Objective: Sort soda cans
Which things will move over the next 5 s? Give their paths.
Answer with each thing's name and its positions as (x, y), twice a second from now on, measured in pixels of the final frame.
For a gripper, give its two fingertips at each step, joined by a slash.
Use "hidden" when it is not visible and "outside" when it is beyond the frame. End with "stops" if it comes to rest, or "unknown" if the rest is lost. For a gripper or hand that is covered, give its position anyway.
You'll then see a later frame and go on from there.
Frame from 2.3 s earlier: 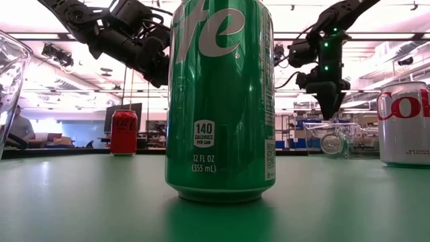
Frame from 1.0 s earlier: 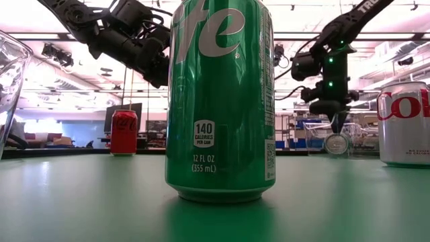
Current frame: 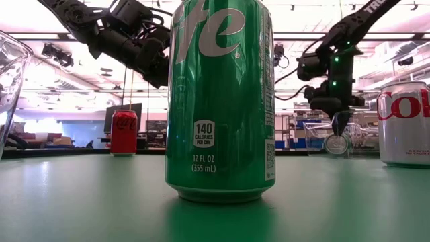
green Sprite can: (337, 144) (338, 143) (341, 135) (341, 142) (346, 144) (346, 141) (346, 138) (345, 136) stops
robot's right gripper: (338, 135)/(338, 135) (341, 134)/(341, 134) (338, 112)/(338, 112) (330, 118)/(330, 118) (327, 131)/(327, 131) (337, 135)/(337, 135) (350, 119)/(350, 119) (339, 113)/(339, 113) (335, 111)/(335, 111) (323, 110)/(323, 110) (334, 120)/(334, 120)

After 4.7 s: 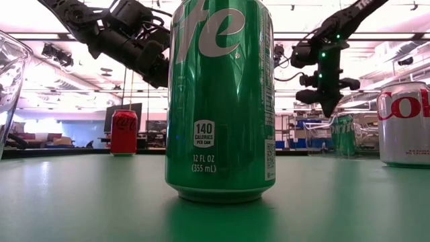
robot's right gripper: (327, 117)/(327, 117) (329, 115)/(329, 115) (296, 97)/(296, 97) (301, 64)/(301, 64) (250, 46)/(250, 50) (217, 52)/(223, 70) (213, 91)/(224, 104) (212, 100)/(219, 111) (269, 33)/(275, 53) outside outside

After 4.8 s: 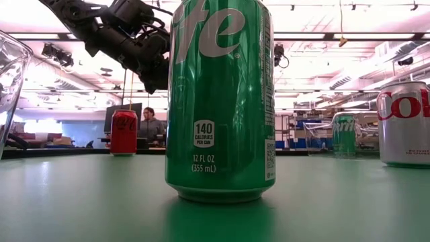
robot's left gripper: (188, 91)/(188, 91) (188, 90)/(188, 90) (188, 89)/(188, 89) (187, 90)/(187, 90) (187, 90)/(187, 90) (187, 91)/(187, 90) (187, 90)/(187, 90) (192, 79)/(192, 79) (193, 77)/(193, 77) stops
robot's right gripper: outside outside outside outside outside outside outside outside outside/(386, 6) outside/(232, 4) outside/(214, 57)

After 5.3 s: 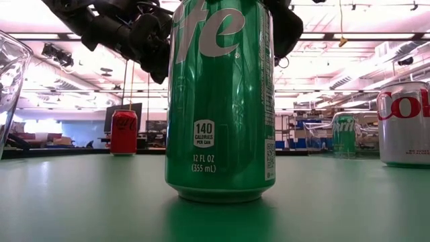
green Sprite can: (220, 98) (242, 83) (306, 46) (339, 82) (354, 125) (356, 135) stops
robot's right gripper: (208, 3)/(213, 65) (230, 33)/(229, 62) (294, 30)/(305, 32) (323, 74)/(342, 73) (340, 115)/(363, 113) (339, 121)/(365, 120) (324, 99)/(347, 97) (312, 56)/(322, 65) (378, 42)/(379, 49) (411, 60)/(405, 78) (403, 68)/(396, 80)

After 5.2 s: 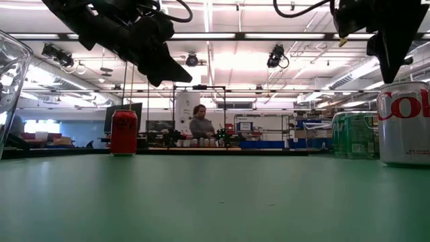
silver Diet Coke can: (406, 124) (401, 124) (370, 117) (260, 94) (211, 109) (192, 125) (187, 125) stops
robot's left gripper: (191, 80)/(191, 79) (191, 80)/(191, 80) (190, 79)/(190, 79) (176, 61)/(176, 61) (144, 45)/(144, 44) (138, 41)/(138, 41) (138, 40)/(138, 40) (150, 28)/(150, 28) (167, 38)/(167, 38) (180, 63)/(179, 59) (187, 93)/(187, 79)
robot's right gripper: (397, 68)/(391, 82) (412, 98)/(400, 107) (373, 94)/(370, 105) (258, 72)/(259, 84) (207, 93)/(208, 102) (186, 104)/(190, 114) (175, 88)/(179, 100) (218, 26)/(217, 40) (252, 56)/(252, 57) (273, 88)/(273, 88) (279, 92)/(279, 92)

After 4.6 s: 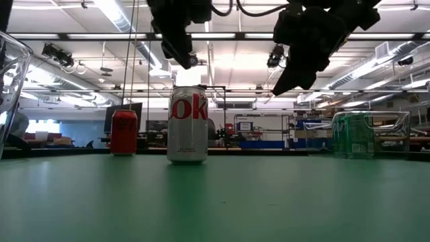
silver Diet Coke can: (187, 125) (187, 125) (188, 125) (189, 125) (190, 125) (192, 124) (193, 124) (194, 124) (196, 124) stops
robot's left gripper: (188, 69)/(186, 61) (189, 94)/(189, 80) (191, 103)/(191, 90) (193, 107)/(192, 95) (194, 107)/(194, 97) (196, 105)/(196, 94) (195, 105)/(198, 91) (191, 107)/(194, 91) (197, 113)/(198, 99) (197, 117)/(197, 105) (201, 118)/(202, 105)
robot's right gripper: (276, 92)/(276, 92) (279, 92)/(279, 92) (279, 91)/(279, 91) (279, 91)/(279, 91) (279, 91)/(279, 91) (279, 91)/(279, 91) (279, 91)/(279, 91) (279, 91)/(279, 91) (279, 91)/(279, 91) (279, 90)/(279, 90) (252, 106)/(252, 106)

